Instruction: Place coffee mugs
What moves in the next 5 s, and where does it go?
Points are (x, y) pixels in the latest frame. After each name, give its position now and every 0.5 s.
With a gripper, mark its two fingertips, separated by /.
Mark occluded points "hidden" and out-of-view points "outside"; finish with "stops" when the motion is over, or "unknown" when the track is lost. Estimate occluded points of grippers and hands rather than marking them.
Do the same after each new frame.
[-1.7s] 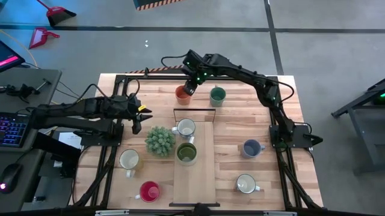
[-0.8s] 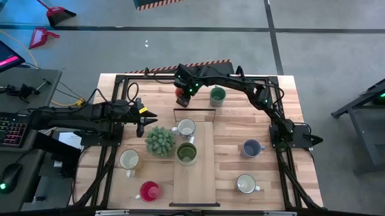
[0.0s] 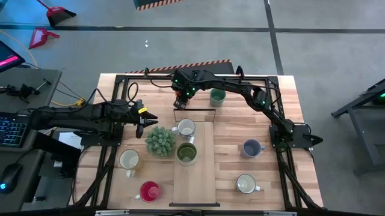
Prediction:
orange mug: (183, 97) (183, 98) (183, 98) (183, 98) (183, 98) (182, 98) (182, 99) (181, 99) (179, 99) (177, 88) (183, 81)
robot's right gripper: (179, 102)/(181, 98) (183, 100)/(186, 96) (185, 93)/(188, 89) (187, 93)/(190, 90) (188, 96)/(192, 93) (188, 97)/(192, 94) (186, 99)/(190, 97) (187, 98)/(188, 97) (184, 94)/(184, 94) (182, 83)/(182, 83) (191, 77)/(191, 77)

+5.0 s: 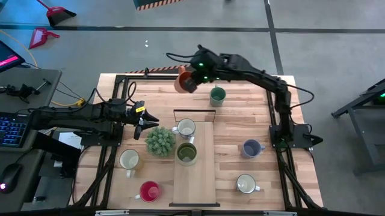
orange mug: (183, 81) (197, 102) (210, 122) (209, 131) (207, 131) stops
robot's right gripper: (191, 77)/(191, 77) (214, 94)/(214, 94) (215, 114)/(215, 114) (212, 127)/(212, 127) (211, 125)/(211, 125) (211, 126)/(211, 126) (212, 128)/(212, 128) (211, 128)/(211, 128) (211, 127)/(211, 127) (208, 127)/(211, 126) (211, 126)/(213, 125)

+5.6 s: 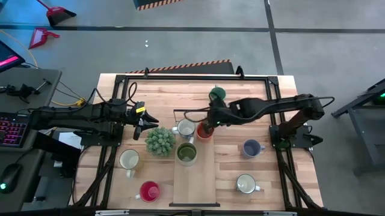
robot's left gripper: (159, 122)/(159, 125) (159, 122)/(159, 125) (159, 120)/(159, 123) (160, 117)/(160, 121) (161, 116)/(160, 120) (161, 110)/(161, 113) (162, 119)/(162, 122) (149, 121)/(149, 125) (143, 134)/(144, 136) (134, 145)/(136, 147) (138, 157)/(141, 159)
robot's right gripper: (208, 117)/(211, 116) (229, 99)/(231, 97) (238, 119)/(239, 117) (236, 127)/(236, 125) (234, 115)/(235, 112) (235, 111)/(235, 109) (235, 113)/(235, 111) (234, 115)/(234, 112) (234, 115)/(234, 113) stops

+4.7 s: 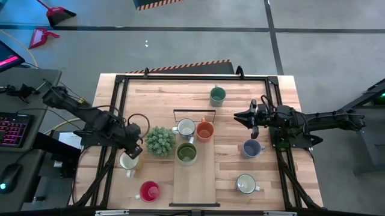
robot's left gripper: (133, 150)/(135, 152) (139, 160)/(141, 163) (136, 162)/(138, 165) (134, 161)/(137, 163) (133, 160)/(136, 163) (134, 161)/(136, 163) (134, 161)/(134, 161) (136, 154)/(136, 155) (136, 155)/(136, 155) (147, 159)/(147, 160) (167, 172)/(167, 173)

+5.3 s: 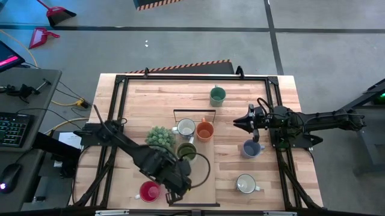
robot's left gripper: (176, 179)/(176, 180) (183, 184)/(183, 185) (183, 188)/(183, 188) (182, 187)/(182, 187) (181, 187)/(181, 187) (183, 187)/(183, 188) (186, 188)/(187, 190) (186, 188)/(187, 191) (184, 186)/(186, 190) (180, 167)/(181, 171) (169, 133)/(171, 137)

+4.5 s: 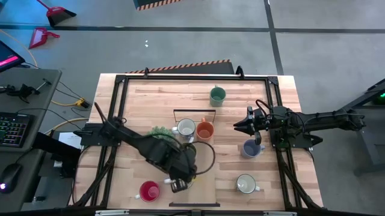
robot's left gripper: (180, 167)/(181, 171) (169, 133)/(171, 137) (155, 120)/(156, 124) (161, 121)/(162, 124) (163, 117)/(164, 120) (164, 118)/(165, 121) stops
robot's right gripper: (234, 128)/(233, 126) (233, 123)/(233, 121) (234, 114)/(234, 111) (233, 96)/(234, 94) (227, 83)/(229, 82) (216, 87)/(217, 85) (219, 90)/(220, 89) (221, 91)/(223, 90) (222, 94)/(224, 93) (221, 97)/(223, 95) (223, 93)/(223, 93)

